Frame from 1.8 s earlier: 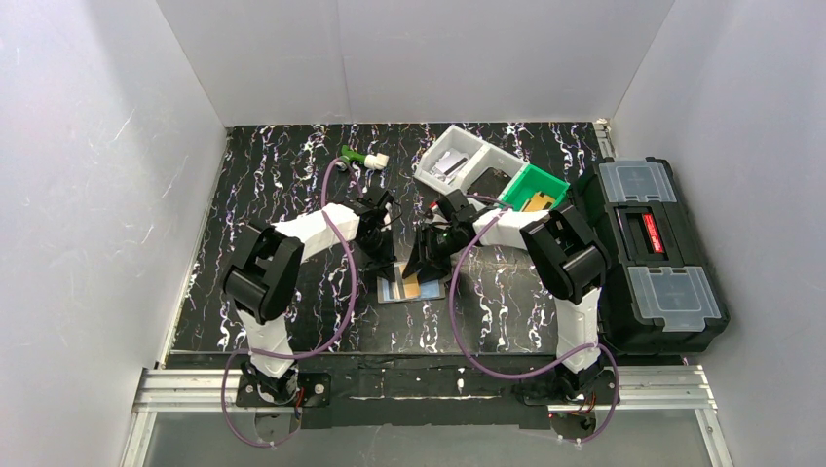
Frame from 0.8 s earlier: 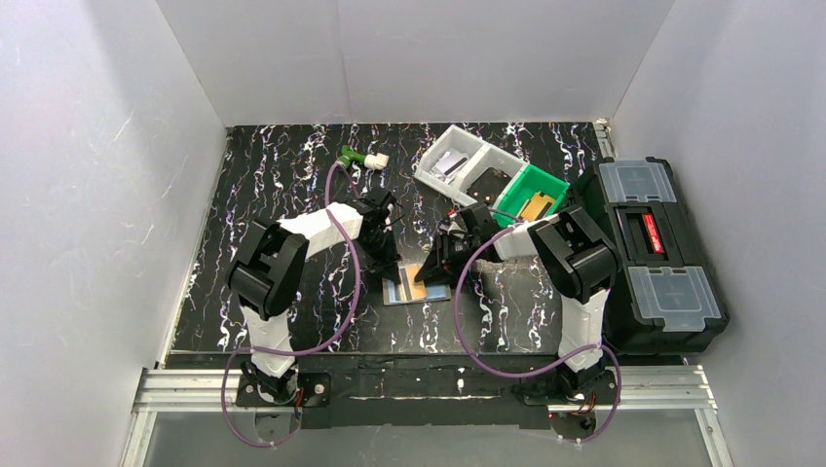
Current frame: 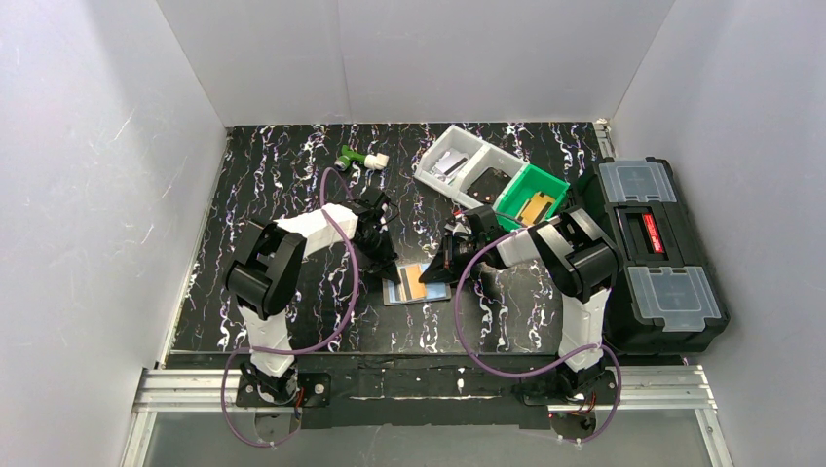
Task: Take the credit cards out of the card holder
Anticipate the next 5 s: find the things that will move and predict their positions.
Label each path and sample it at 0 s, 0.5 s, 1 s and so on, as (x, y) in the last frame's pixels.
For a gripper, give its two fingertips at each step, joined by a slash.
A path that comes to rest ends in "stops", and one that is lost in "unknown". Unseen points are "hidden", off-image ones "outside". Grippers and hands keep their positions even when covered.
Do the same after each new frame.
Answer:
orange card with black stripe: (413, 281) (416, 280) (418, 280) (420, 280) (430, 278) (438, 266) (443, 256) (479, 236) (529, 212) stops
left gripper: (395, 283)/(400, 281) (395, 283)/(400, 281) (395, 283)/(400, 281) (395, 283)/(400, 281) (395, 283)/(400, 281) (391, 283)/(396, 281) (384, 269)/(395, 269) (376, 258)/(397, 257) (370, 261)/(401, 255) stops
right gripper: (418, 280)/(425, 283) (420, 277)/(428, 282) (420, 276)/(428, 281) (422, 277)/(429, 281) (433, 275)/(438, 278) (439, 262)/(444, 266) (443, 253)/(449, 256) (474, 231)/(479, 235) (522, 201)/(529, 205) (537, 190)/(546, 193) (528, 186)/(545, 191)

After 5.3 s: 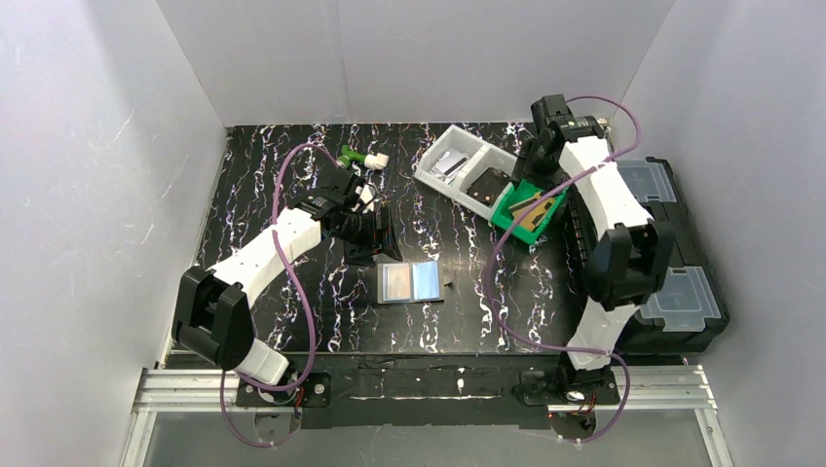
left gripper: (368, 263)/(400, 258) (358, 266)/(390, 258) (348, 269)/(380, 259) (341, 272)/(373, 261) (366, 274)/(384, 270) (388, 277)/(396, 277) (392, 283)/(401, 280) (391, 283)/(398, 282) (398, 278)/(407, 276) (410, 275)/(425, 270) (412, 276)/(432, 269)
right gripper: (515, 182)/(541, 191) (470, 221)/(493, 225) (424, 259)/(446, 260) (398, 285)/(412, 283) (406, 285)/(413, 281) (407, 285)/(413, 281) (405, 283)/(412, 280) (404, 271)/(414, 271) (418, 255)/(435, 254) (434, 247)/(454, 247) (440, 251)/(461, 251)

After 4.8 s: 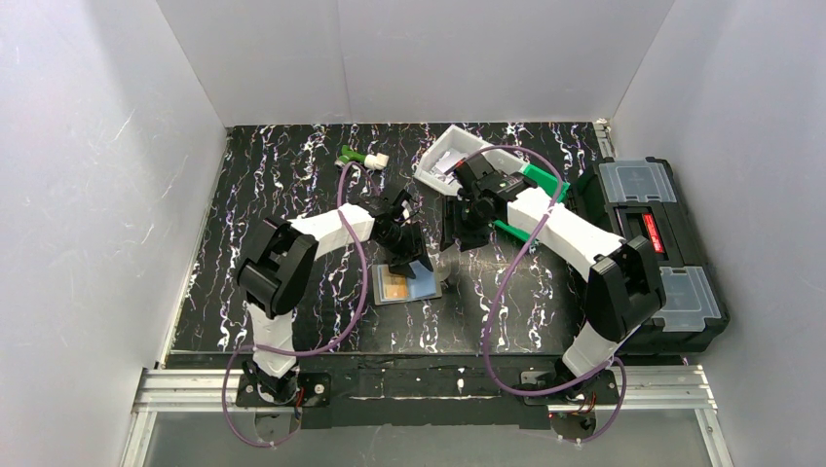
orange credit card: (395, 285) (395, 285) (395, 284) (394, 283) (395, 283) (398, 283) (401, 284) (403, 284) (404, 284) (409, 282) (412, 280)
left gripper: (413, 277)/(431, 270) (412, 275)/(432, 267) (400, 268)/(420, 261) (377, 264)/(389, 262) (378, 276)/(385, 275) (380, 281)/(386, 280) stops
right gripper: (441, 250)/(462, 250) (439, 253)/(460, 253) (428, 255)/(447, 257) (408, 267)/(424, 269) (401, 274)/(414, 276) (403, 278)/(415, 280) (405, 281)/(417, 283) (409, 285)/(419, 285) (410, 285)/(417, 285) (416, 284)/(423, 284) (419, 282)/(426, 283)

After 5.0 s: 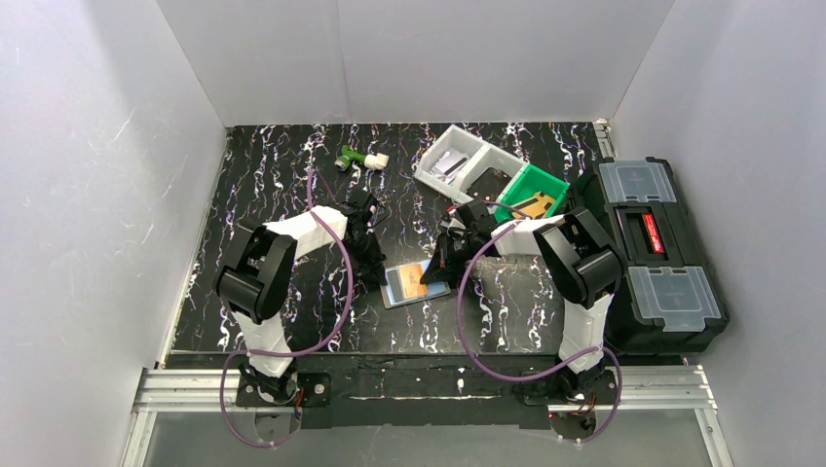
orange credit card: (412, 280) (414, 279) (412, 280) (411, 280) (413, 279) (425, 274) (430, 261) (500, 223) (527, 212) stops
left gripper: (381, 285)/(387, 284) (381, 285)/(387, 284) (381, 285)/(387, 284) (381, 285)/(387, 284) (381, 285)/(387, 284) (381, 285)/(387, 284) (375, 282)/(381, 281) (366, 265)/(395, 258) (365, 259)/(401, 250) stops
right gripper: (419, 283)/(426, 283) (421, 278)/(429, 281) (418, 277)/(426, 282) (415, 280)/(422, 283) (417, 280)/(424, 281) (429, 275)/(435, 276) (432, 261)/(438, 262) (494, 216)/(501, 218) (527, 197)/(534, 199) (529, 188)/(544, 193) (498, 182)/(532, 199)

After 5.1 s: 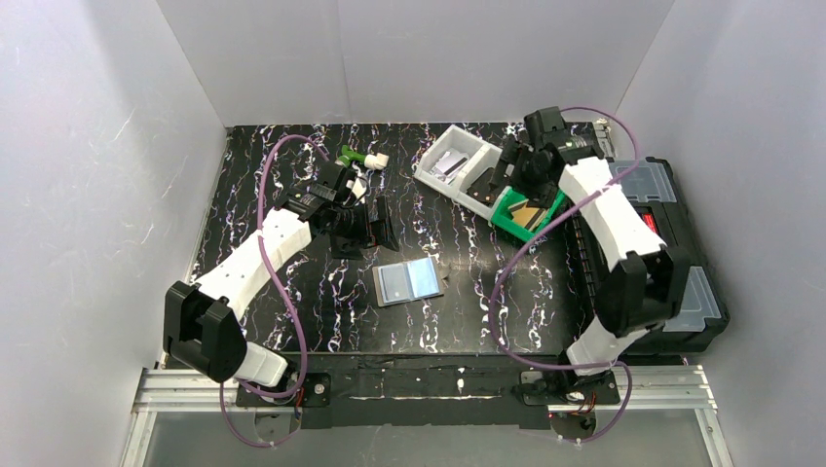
left gripper: (361, 258)/(399, 249) (351, 256)/(386, 245) (343, 259)/(380, 248) (340, 265)/(378, 252) (338, 264)/(375, 250) (341, 265)/(375, 252) (358, 273)/(379, 267) (376, 282)/(383, 282) (378, 281)/(384, 280) (391, 273)/(399, 272) (398, 275)/(407, 275)
right gripper: (492, 188)/(528, 206) (447, 232)/(482, 240) (411, 270)/(448, 270) (392, 285)/(424, 279) (391, 287)/(414, 282) (392, 289)/(408, 285) (394, 289)/(406, 285) (396, 289)/(404, 285) (404, 287)/(417, 284) (408, 274)/(423, 272) (420, 270)/(434, 267)

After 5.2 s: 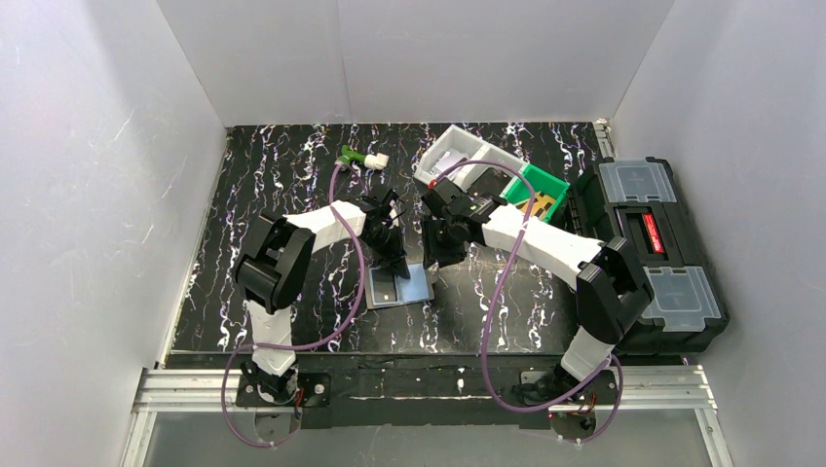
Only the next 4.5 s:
left gripper: (400, 276)/(409, 277) (400, 271)/(409, 272) (394, 266)/(405, 265) (376, 271)/(386, 269) (367, 281)/(375, 280) (368, 288)/(375, 286) (371, 290)/(378, 288) (373, 290)/(381, 288) (374, 291)/(384, 289) (377, 292)/(389, 288)
right gripper: (426, 268)/(439, 266) (424, 268)/(438, 267) (421, 270)/(436, 268) (404, 277)/(418, 277) (394, 279)/(408, 280) (392, 283)/(403, 282) (392, 285)/(402, 284) (393, 284)/(403, 285) (396, 284)/(406, 285) (400, 284)/(409, 285)

